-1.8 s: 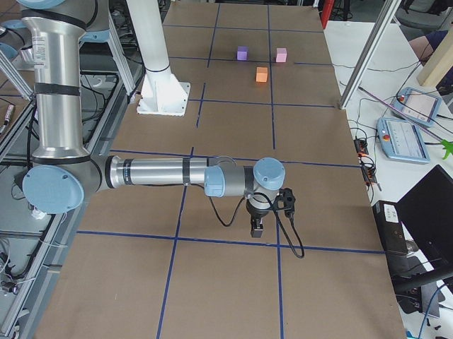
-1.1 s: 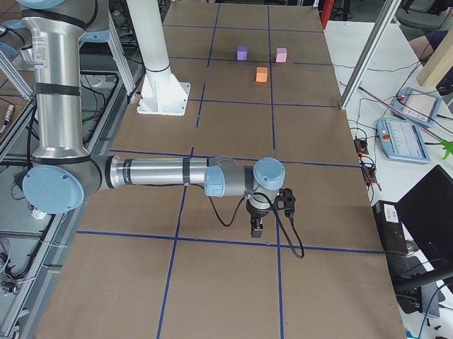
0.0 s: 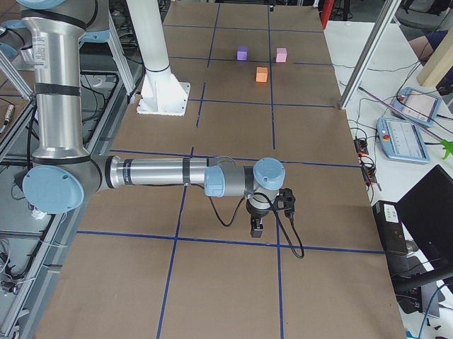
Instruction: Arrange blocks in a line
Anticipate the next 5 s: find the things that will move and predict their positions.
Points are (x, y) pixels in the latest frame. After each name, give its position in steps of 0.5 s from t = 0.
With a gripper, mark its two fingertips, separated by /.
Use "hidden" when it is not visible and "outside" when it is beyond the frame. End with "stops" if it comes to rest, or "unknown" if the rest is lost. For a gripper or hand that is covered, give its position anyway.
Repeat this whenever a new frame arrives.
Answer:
robot's left gripper: (269, 9)/(267, 14) (268, 27)/(267, 31) (264, 44)/(262, 49) (257, 59)/(255, 65) (256, 63)/(255, 71) (257, 66)/(257, 74) (258, 67)/(258, 75) (259, 70)/(259, 78) (258, 72)/(258, 80) (257, 74)/(257, 81) (261, 70)/(261, 75)

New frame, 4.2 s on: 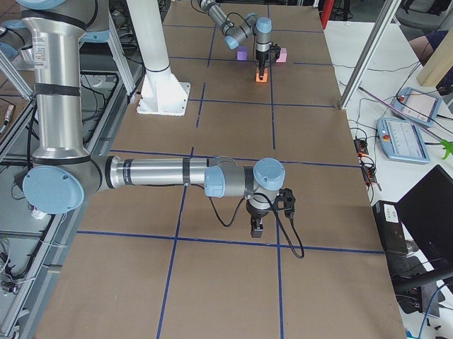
orange block: (262, 75) (263, 72) (264, 65) (264, 53) (264, 43) (264, 46) (264, 50) (264, 52) stops
robot's left gripper: (257, 73)/(257, 81) (258, 75)/(258, 80) (264, 62)/(264, 66) (265, 46)/(265, 50) (259, 44)/(259, 48) (259, 48)/(258, 52) (259, 51)/(259, 55) (259, 53)/(259, 57) stops

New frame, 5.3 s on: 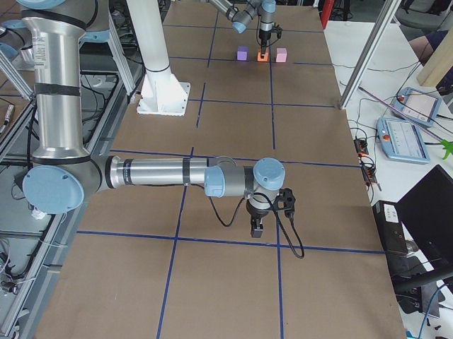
robot's left gripper: (258, 53)/(258, 60) (259, 52)/(258, 59) (261, 44)/(261, 50) (265, 29)/(266, 36) (270, 12)/(268, 18) outside outside outside outside outside outside

